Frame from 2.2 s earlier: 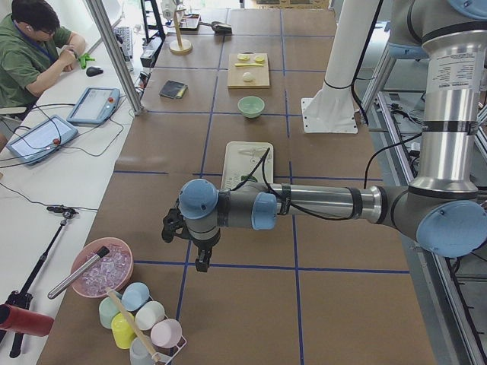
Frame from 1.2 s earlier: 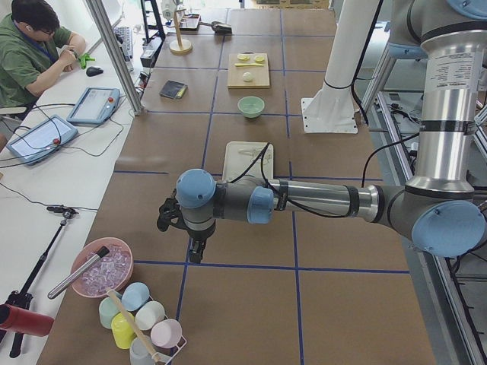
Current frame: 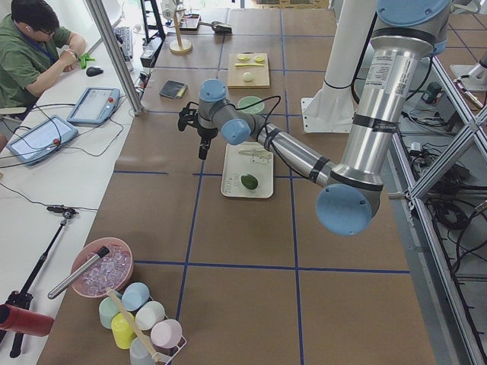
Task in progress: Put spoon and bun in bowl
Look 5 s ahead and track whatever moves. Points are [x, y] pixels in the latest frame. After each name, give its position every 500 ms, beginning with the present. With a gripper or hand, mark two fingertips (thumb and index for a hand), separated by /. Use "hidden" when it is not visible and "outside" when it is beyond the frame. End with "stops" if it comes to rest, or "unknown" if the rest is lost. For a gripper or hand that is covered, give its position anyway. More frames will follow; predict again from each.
white spoon: [251, 151] [251, 151] [251, 151] [251, 151] [251, 151] [251, 151] [251, 151] [250, 147] [249, 142] [248, 137] [245, 124]
hand on the left: [74, 55]/[77, 61] [74, 55]/[77, 61] [74, 55]/[77, 61] [74, 55]/[77, 61] [74, 55]/[77, 61] [75, 55]/[78, 61] [75, 55]/[78, 61] [75, 55]/[78, 61] [75, 55]/[79, 61] [76, 55]/[80, 61] [55, 38]/[60, 36]
robot's left gripper: [203, 159]/[208, 141] [221, 151]/[222, 136] [235, 152]/[236, 137] [245, 153]/[245, 139] [248, 154]/[247, 142] [249, 155]/[248, 145] [249, 156]/[249, 148] [249, 155]/[249, 150] [249, 153]/[249, 150] [245, 146]/[245, 143] [241, 121]/[240, 119]
robot's right gripper: [235, 3]/outside [231, 13]/[232, 9] [229, 22]/[231, 18] [228, 33]/[231, 28] [228, 39]/[232, 34] [228, 39]/[232, 35] [228, 39]/[232, 35] [229, 40]/[232, 35] [230, 42]/[233, 37] [233, 52]/[236, 46] [239, 70]/[242, 63]

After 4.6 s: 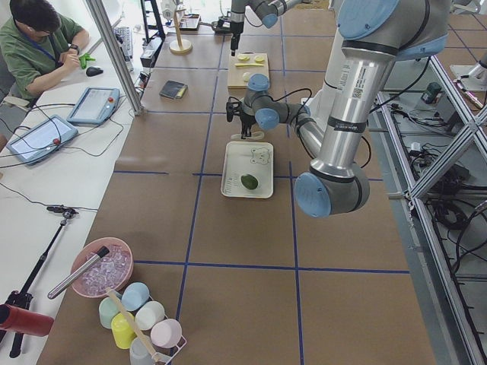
white spoon: [248, 135] [244, 120] [242, 111] [241, 110] [241, 108] [239, 104] [242, 104] [246, 106] [246, 108] stops
hand on the left: [76, 56]/[80, 61] [49, 32]/[53, 28] [30, 17]/[35, 8] [28, 19]/[32, 9] [26, 21]/[30, 10] [24, 21]/[29, 10] [23, 21]/[28, 10] [23, 21]/[27, 10] [31, 21]/[36, 11] [40, 22]/[46, 13] [86, 50]/[91, 51]
robot's left gripper: [244, 140]/[244, 137] [241, 118]/[240, 115] [238, 113]/[238, 110] [238, 112]/[238, 109] [237, 110]/[236, 107] [235, 107]/[234, 104] [238, 106]/[237, 103] [243, 106]/[242, 103] [242, 105]/[239, 95] [223, 109]/[222, 95] [199, 122]/[203, 109]
robot's right gripper: [235, 56]/[237, 49] [241, 74]/[243, 66] [245, 81]/[247, 73] [246, 81]/[248, 73] [247, 78]/[248, 76] [248, 75]/[248, 74] [245, 71]/[245, 70] [243, 70]/[243, 69] [242, 70]/[242, 70] [243, 79]/[243, 78] [250, 91]/[250, 90]

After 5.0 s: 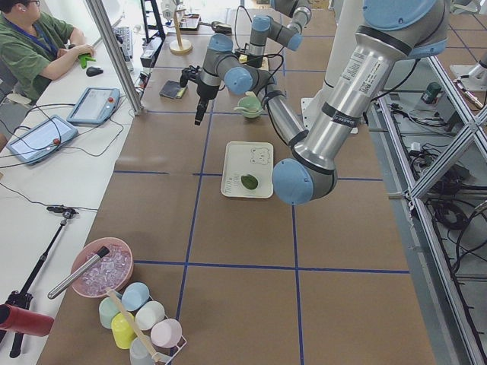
bright green plastic tool: [86, 59] [82, 50] [78, 41] [67, 32] [57, 26] [52, 23] [47, 21] [45, 20] [48, 21] [50, 21] [49, 15]
hand on the left: [89, 52]/[94, 53] [84, 44]/[89, 43] [79, 36]/[84, 34] [64, 29]/[70, 25] [54, 25]/[59, 19] [49, 24]/[54, 18] [45, 23]/[49, 17] [43, 23]/[48, 16] [45, 22]/[50, 15] [47, 21]/[52, 14] [44, 20]/[46, 11]
hand on the right: outside outside outside outside [72, 26]/[80, 27] [65, 19]/[68, 17] [57, 11]/[56, 7] [52, 8]/[50, 2] stops
robot's left gripper: [198, 123]/[202, 110] [183, 141]/[192, 129] [178, 154]/[189, 141] [168, 179]/[183, 165] [170, 218]/[186, 199] [189, 249]/[203, 225] [198, 261]/[210, 235] [199, 261]/[209, 235] [202, 265]/[212, 239] [205, 270]/[214, 243] [205, 271]/[213, 244]
robot's right gripper: [250, 91]/[251, 91] [251, 96]/[252, 93] [248, 92]/[251, 85] [242, 71]/[244, 63] [234, 49]/[235, 42] [234, 24]/[232, 17] [237, 10]/[235, 4] [242, 7]/[241, 2] [247, 6]/[246, 1] [244, 3]/outside [243, 2]/outside

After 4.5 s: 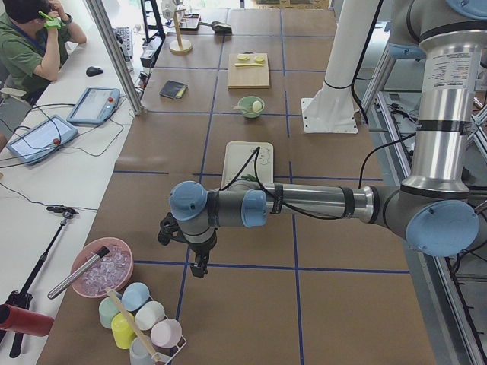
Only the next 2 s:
bright green plastic tool: [50, 21] [49, 15] [49, 9] [47, 6] [43, 8]
hand on the left: [47, 21]/[52, 14] [44, 20]/[47, 11] [42, 18]/[41, 9] [40, 17]/[36, 7] [40, 17]/[36, 8]

